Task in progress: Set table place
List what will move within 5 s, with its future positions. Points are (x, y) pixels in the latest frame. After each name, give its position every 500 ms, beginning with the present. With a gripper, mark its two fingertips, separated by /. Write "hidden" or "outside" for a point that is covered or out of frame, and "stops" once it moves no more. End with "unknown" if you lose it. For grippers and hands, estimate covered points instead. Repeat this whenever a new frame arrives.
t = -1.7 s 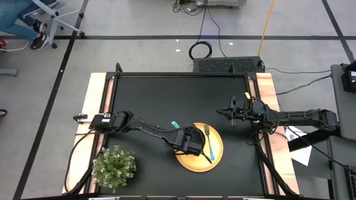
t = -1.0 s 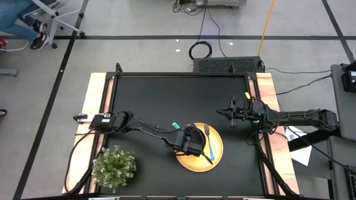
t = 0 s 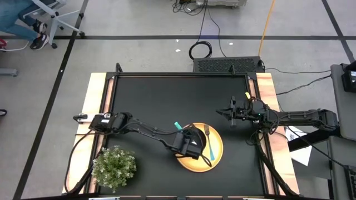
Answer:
left gripper: (181, 137)/(189, 133) (182, 135)/(191, 131) (182, 133)/(192, 130) (179, 121)/(184, 119) (169, 111)/(170, 109) (149, 103)/(149, 102) (137, 104)/(137, 103) (139, 102)/(139, 101) (143, 97)/(143, 96) (129, 96)/(129, 95) (132, 103)/(132, 102)

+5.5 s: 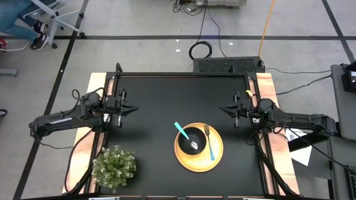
left gripper: (139, 108)/(139, 107) (141, 113)/(141, 112) (143, 117)/(143, 116) stops
right gripper: (219, 107)/(219, 108) (219, 108)/(219, 109) (220, 108)/(220, 109) (220, 108)/(220, 109) (222, 111)/(222, 112) (225, 114)/(225, 116) (227, 118)/(227, 119) (225, 116)/(225, 117) stops

